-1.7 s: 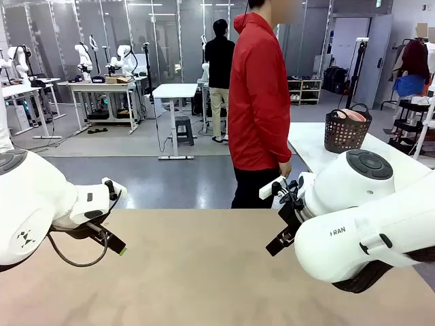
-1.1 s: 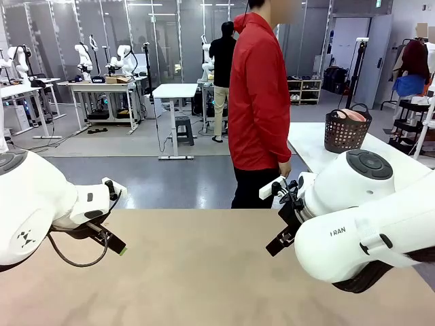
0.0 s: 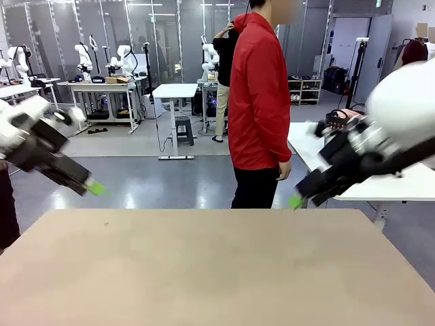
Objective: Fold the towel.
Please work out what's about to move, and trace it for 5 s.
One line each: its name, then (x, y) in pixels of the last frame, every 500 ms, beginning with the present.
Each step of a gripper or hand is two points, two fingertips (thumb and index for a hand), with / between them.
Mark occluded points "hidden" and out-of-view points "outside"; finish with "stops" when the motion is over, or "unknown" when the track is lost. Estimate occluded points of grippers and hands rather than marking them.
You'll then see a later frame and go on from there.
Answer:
black perforated basket: (347, 132) (347, 132) (347, 132) (347, 132) (347, 132) (338, 132) (314, 142) (288, 160) (291, 184) (325, 211) (327, 211)
pink towel: (348, 128) (348, 128) (348, 128) (348, 128) (348, 128) (337, 130) (312, 140) (284, 156) (287, 180) (320, 207) (313, 210)
hand on the left: (287, 177)/(280, 180) (287, 176)/(280, 180) (287, 176)/(280, 179) (303, 157)/(299, 162) (341, 109)/(346, 119) (323, 120)/(327, 130) (289, 128)/(294, 141) (257, 136)/(259, 152) (257, 148)/(257, 167) (295, 168)/(297, 188) (319, 188)/(327, 195)
hand on the right: outside outside outside outside outside (273, 154)/(269, 160) (279, 141)/(282, 145) (282, 141)/(291, 141) (297, 158)/(307, 157) (330, 176)/(340, 177) (335, 177)/(343, 177)
robot's left gripper: (97, 193)/(85, 192) outside/(4, 187) outside stops
robot's right gripper: (316, 205)/(294, 205) (389, 190)/(387, 170) outside stops

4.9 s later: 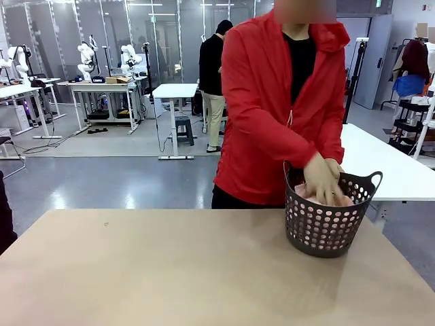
pink towel: (322, 215) (279, 187) (235, 158) (202, 215) (200, 238) (197, 225) (196, 204) (196, 190) (190, 223) (188, 204) (190, 201)
hand on the left: (330, 195)/(339, 202) (277, 161)/(278, 169) (224, 128)/(217, 137) (196, 180)/(183, 191) (181, 205)/(169, 220) (161, 192)/(160, 209) (147, 168)/(159, 188) (134, 123)/(144, 138) (137, 173)/(141, 181) (107, 149)/(115, 160) (103, 144)/(112, 157)
hand on the right: (336, 177)/(343, 177) (332, 175)/(344, 176) (327, 172)/(345, 176) (328, 155)/(346, 161) (270, 187)/(293, 203) (232, 193)/(252, 211) (233, 152)/(245, 161) (260, 116)/(256, 123) (253, 170)/(251, 177) (257, 140)/(260, 151) (263, 135)/(266, 147)

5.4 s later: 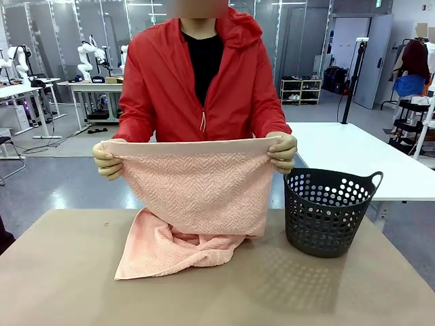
pink towel: (191, 201) (195, 200) (196, 198) (197, 197) (197, 196) stops
hand on the left: (106, 144)/(113, 157) (111, 141)/(118, 153) (111, 138)/(119, 150) (111, 136)/(119, 147) (112, 134)/(120, 145) (112, 133)/(120, 143) (112, 132)/(120, 143) (111, 132)/(119, 142) (111, 131)/(118, 140) stops
hand on the right: (268, 137)/(269, 149) (278, 134)/(279, 147) (282, 133)/(284, 146) (284, 132)/(285, 145) (286, 131)/(287, 143) (287, 130)/(289, 143) (287, 130)/(289, 143) (287, 129)/(288, 141) (287, 128)/(287, 140) stops
robot's left gripper: outside outside (7, 122)/(20, 90) (16, 131)/(30, 98) (23, 129)/(39, 96) (81, 123)/(94, 94) (107, 120)/(119, 95) (122, 141)/(134, 119) (125, 151)/(136, 130) (131, 155)/(134, 149) (133, 154)/(134, 152)
robot's right gripper: outside (434, 118)/outside (367, 89)/(376, 122) (352, 88)/(361, 123) (342, 91)/(353, 126) (288, 85)/(296, 114) (277, 93)/(282, 119) (268, 112)/(272, 136) (264, 128)/(267, 150) (262, 149)/(263, 155) (263, 151)/(263, 152)

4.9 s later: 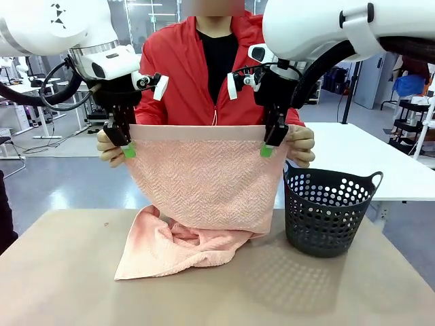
pink towel: (197, 194) (197, 193) (198, 194) (198, 194) (206, 191) (215, 184) (206, 187) (207, 175) (205, 173) (198, 159) (199, 170)
hand on the left: (110, 130)/(118, 139) (109, 130)/(117, 139) (114, 149)/(108, 166) (146, 204)/(134, 215) (170, 213)/(160, 221) outside (171, 118)/(180, 122) (201, 126)/(198, 137) (169, 99)/(173, 109) (125, 48)/(130, 60) (117, 90)/(121, 100)
hand on the right: (286, 127)/(285, 137) (287, 127)/(285, 137) outside outside outside outside (251, 120)/(248, 126) (226, 98)/(225, 102) (250, 88)/(245, 96) (221, 70)/(219, 84) (260, 98)/(259, 109)

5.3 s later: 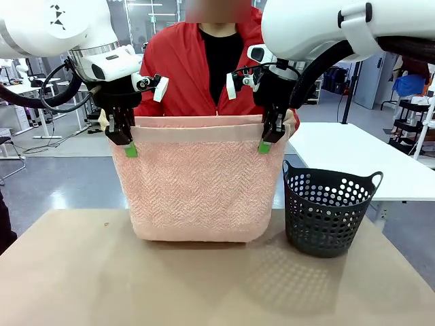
pink towel: (200, 177) (199, 183) (198, 184) (198, 184) (199, 184) (199, 183) (200, 183) (200, 186) (199, 186) (199, 179) (198, 181)
hand on the left: (112, 115)/(116, 124) (109, 124)/(110, 136) (112, 128)/(114, 139) (112, 127)/(115, 138) (114, 126)/(117, 136) (116, 124)/(120, 135) (118, 122)/(123, 133) (120, 125)/(123, 135) (126, 126)/(122, 136) (116, 117)/(120, 127) (114, 120)/(118, 128)
hand on the right: (283, 114)/(283, 124) (285, 124)/(284, 136) (285, 127)/(280, 138) (284, 127)/(279, 137) (283, 126)/(278, 137) (281, 125)/(278, 137) (279, 124)/(277, 137) (279, 125)/(276, 137) (279, 125)/(273, 134) (281, 119)/(278, 128) (282, 120)/(279, 128)
robot's left gripper: (134, 156)/(134, 155) (134, 156)/(134, 155) (134, 156)/(134, 155) (132, 158)/(135, 152) (127, 155)/(136, 137) (127, 149)/(136, 129) (128, 145)/(136, 124) (128, 146)/(136, 125) (131, 118)/(138, 97) (140, 131)/(147, 112) (135, 143)/(144, 125)
robot's right gripper: (262, 152)/(262, 152) (262, 152)/(262, 152) (262, 152)/(262, 152) (261, 149)/(262, 154) (263, 133)/(265, 153) (266, 126)/(268, 147) (266, 125)/(267, 146) (265, 125)/(267, 146) (265, 96)/(268, 120) (260, 108)/(265, 131) (256, 122)/(261, 143)

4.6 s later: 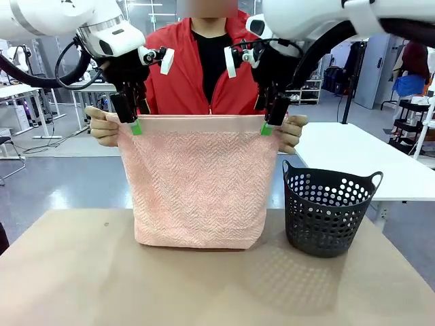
pink towel: (198, 179) (198, 181) (198, 182) (199, 182) (199, 181) (199, 181) (199, 177) (197, 167) (198, 161) (198, 155) (199, 154)
hand on the left: (114, 116)/(119, 126) (114, 121)/(118, 129) (109, 125)/(117, 134) (109, 125)/(118, 134) (120, 162)/(124, 173) (137, 217)/(134, 232) (141, 214)/(137, 228) (140, 195)/(137, 207) (130, 162)/(128, 175) (121, 130)/(119, 143) (115, 117)/(109, 133)
hand on the right: (282, 118)/(279, 127) (282, 120)/(279, 128) (284, 122)/(282, 131) (284, 123)/(281, 131) (284, 123)/(281, 131) outside outside (260, 196)/(258, 208) (267, 161)/(267, 173) (275, 125)/(276, 138) (279, 111)/(282, 129)
robot's left gripper: (139, 133)/(147, 114) (137, 144)/(143, 131) (138, 142)/(141, 138) (140, 139)/(141, 137) stops
robot's right gripper: (259, 111)/(263, 134) (256, 127)/(260, 144) (257, 133)/(258, 142) (258, 137)/(258, 139) stops

